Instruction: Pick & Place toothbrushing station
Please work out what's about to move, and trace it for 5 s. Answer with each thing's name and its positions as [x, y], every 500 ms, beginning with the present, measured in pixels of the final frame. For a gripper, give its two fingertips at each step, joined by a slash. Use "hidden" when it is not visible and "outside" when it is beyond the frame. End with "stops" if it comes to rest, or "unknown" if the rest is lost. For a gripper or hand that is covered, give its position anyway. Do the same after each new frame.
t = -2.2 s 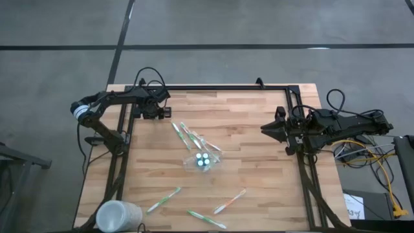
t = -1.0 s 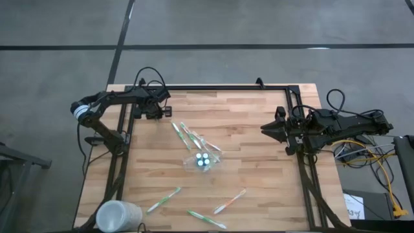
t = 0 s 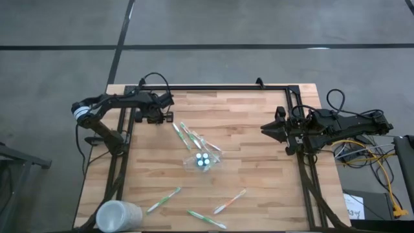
green wrapped toothbrush: hidden hidden [164, 138] [160, 159] [161, 162] [161, 166] [162, 169] [163, 170] [165, 174] [168, 177] [172, 178]
robot's left gripper: [158, 123]/[160, 123] [162, 136]/[163, 136] [160, 150]/[161, 150] [158, 172]/[159, 173] [167, 179]/[168, 180] [159, 180]/[160, 181] [152, 181]/[153, 182] [155, 183]/[156, 184] [155, 185]/[155, 186] [155, 186]/[155, 187] [152, 189]/[152, 191]

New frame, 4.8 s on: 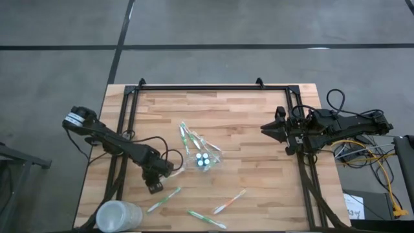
green wrapped toothbrush: [169, 178] [176, 178] [182, 179] [184, 177] [181, 178] [182, 180] stops
robot's left gripper: [154, 187]/[154, 188] [156, 189]/[156, 190] [169, 186]/[169, 187] [171, 182]/[171, 183] [167, 181]/[167, 183] [168, 183]/[168, 185] [169, 182]/[169, 185] [172, 181]/[172, 184] [171, 152]/[173, 154] [167, 131]/[169, 132] [171, 130]/[171, 133]

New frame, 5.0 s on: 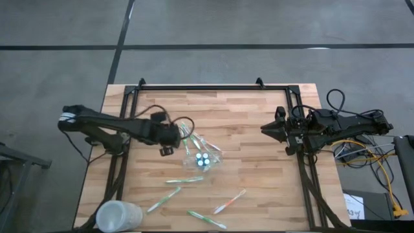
robot's left gripper: [171, 130]/[171, 133] [175, 132]/[176, 135] [178, 139]/[178, 142] [172, 140]/[173, 143] [179, 137]/[180, 140] [179, 132]/[180, 136] [174, 134]/[176, 139] [174, 135]/[176, 140] [178, 138]/[180, 144] [182, 137]/[184, 143] [189, 135]/[192, 140]

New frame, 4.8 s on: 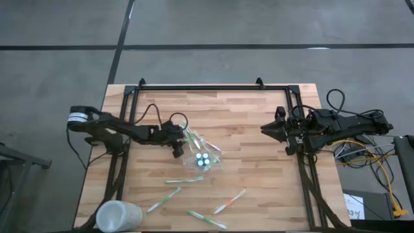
green wrapped toothbrush: [188, 138] [196, 137] [204, 135] stops
green wrapped toothbrush: [192, 135] [199, 132] [208, 129] [212, 129] stops
orange wrapped toothbrush: [206, 141] [210, 139] [215, 138] [219, 138] stops
robot's left gripper: [186, 136]/[188, 142] [195, 132]/[197, 137] [204, 132]/[205, 138] [210, 129]/[211, 135] [203, 121]/[204, 127] [193, 113]/[194, 120] [179, 116]/[180, 123] [171, 118]/[172, 125] [169, 129]/[169, 135] [165, 146]/[164, 152] [170, 166]/[170, 171]

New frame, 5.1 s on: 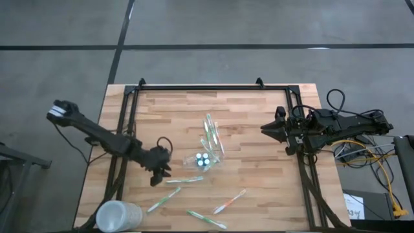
green wrapped toothbrush: [164, 200] [164, 200] [165, 202] [166, 203] [167, 205] [167, 205] [167, 205] [167, 205] [172, 200] [183, 190] [189, 184]
robot's left gripper: [171, 171]/[171, 177] [169, 187]/[169, 193] [170, 192]/[171, 198] [173, 194]/[174, 201] [176, 193]/[176, 200] [175, 197]/[176, 206] [176, 198]/[177, 207] [178, 201]/[178, 206] [182, 201]/[182, 201] [195, 188]/[195, 188] [200, 181]/[200, 182]

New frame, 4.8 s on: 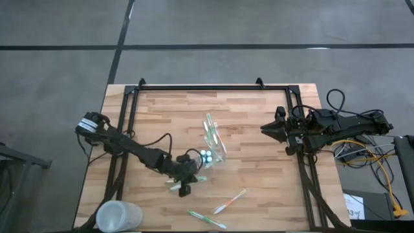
clear bag of small bottles: [207, 156] [208, 156] [208, 156] [208, 156] [208, 156] [208, 156] [204, 155] [198, 154] stops
robot's left gripper: [199, 182]/[199, 182] [200, 182]/[200, 182] [199, 181]/[199, 184] [194, 176]/[194, 181] [195, 162]/[195, 167] [192, 159]/[192, 164] [187, 160]/[188, 164] [184, 160]/[184, 165] [184, 160]/[184, 164] [186, 153]/[186, 158] [181, 144]/[180, 150]

